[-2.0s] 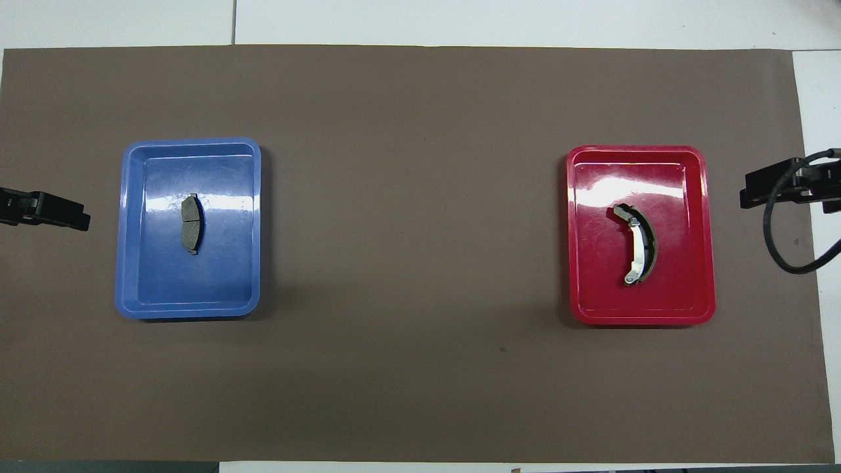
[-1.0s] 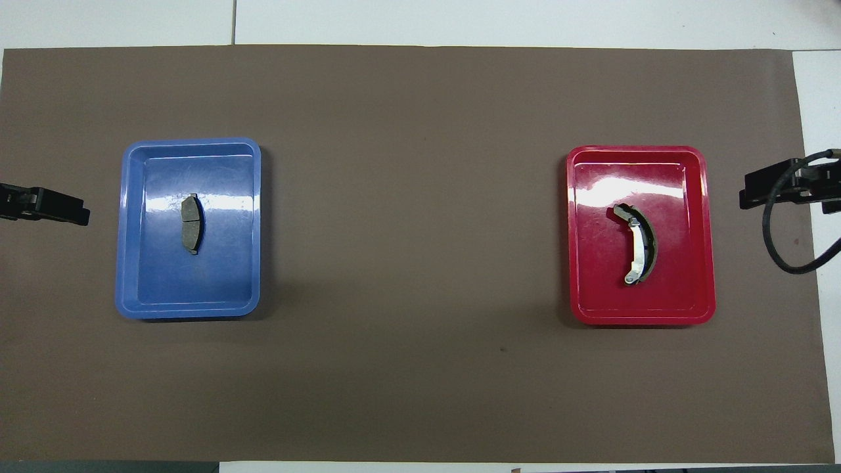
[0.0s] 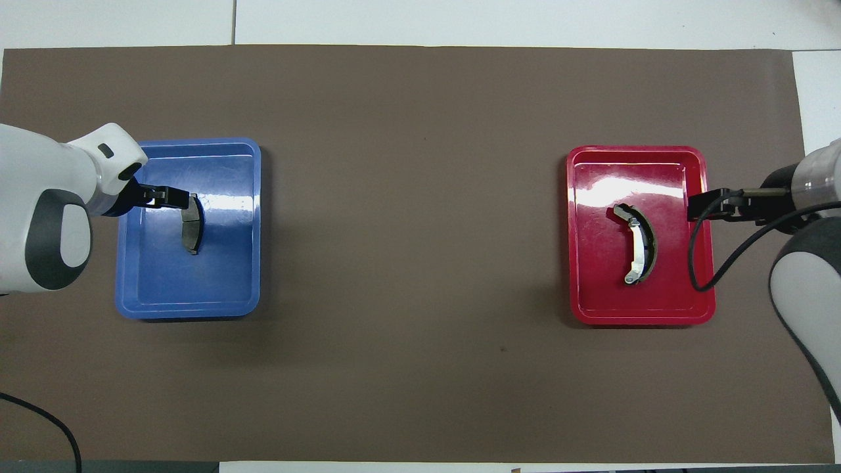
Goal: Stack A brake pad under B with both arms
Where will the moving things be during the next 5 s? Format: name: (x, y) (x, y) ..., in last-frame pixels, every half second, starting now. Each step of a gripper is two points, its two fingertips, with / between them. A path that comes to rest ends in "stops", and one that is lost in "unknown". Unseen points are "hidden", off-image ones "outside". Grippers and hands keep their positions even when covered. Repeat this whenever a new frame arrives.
small grey brake pad: (192, 223) (192, 223) (192, 223) (187, 220) (221, 217) (303, 222) (374, 232) (391, 237) (394, 238) (393, 238) hidden
curved brake shoe: (636, 243) (636, 243) (636, 243) (636, 243) (634, 244) (639, 238) (655, 223) (637, 221) (579, 225) (494, 223) hidden
robot's left gripper: (176, 198)/(125, 196) (198, 213)/(151, 212) (203, 217)/(167, 217) (193, 216)/(173, 216) (227, 203)/(205, 204) (312, 216)/(291, 216) (376, 222)/(357, 224) (405, 227)/(379, 228) (377, 214)/(330, 219) (271, 212)/(220, 214) (152, 214)/(94, 215)
robot's right gripper: (760, 215)/(695, 211) (689, 224)/(638, 226) (669, 235)/(622, 239) (662, 236)/(618, 240) (657, 240)/(619, 244) (648, 239)/(627, 242) (670, 222)/(647, 223) (657, 222)/(633, 222) (610, 223)/(585, 223) (522, 225)/(498, 227) (437, 216)/(415, 217)

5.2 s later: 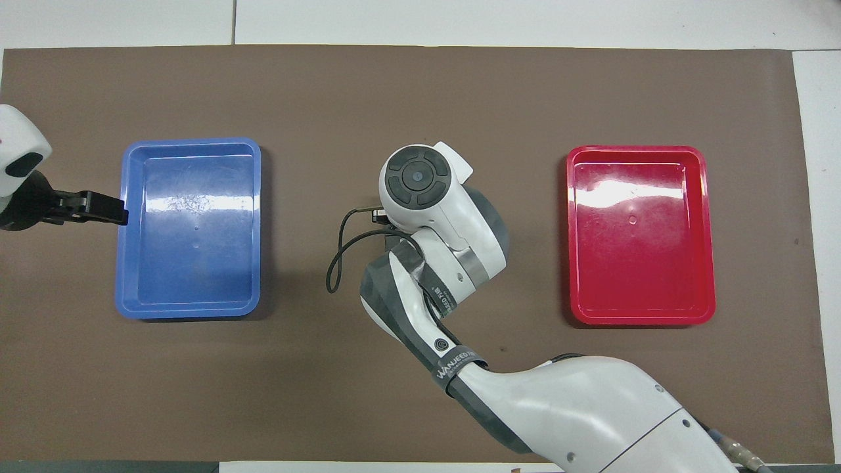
robot's left gripper: (118, 214)/(57, 215) (59, 204)/outside (72, 217)/(5, 218) stops
robot's right gripper: (427, 217)/(405, 218) (419, 226)/(398, 227) (415, 232)/(394, 234) (415, 234)/(395, 236) (415, 233)/(395, 236) (423, 241)/(379, 248) (470, 200)/(419, 200) (595, 164)/(537, 154) (736, 173)/(668, 161) (821, 219)/(745, 206) outside/(762, 209)

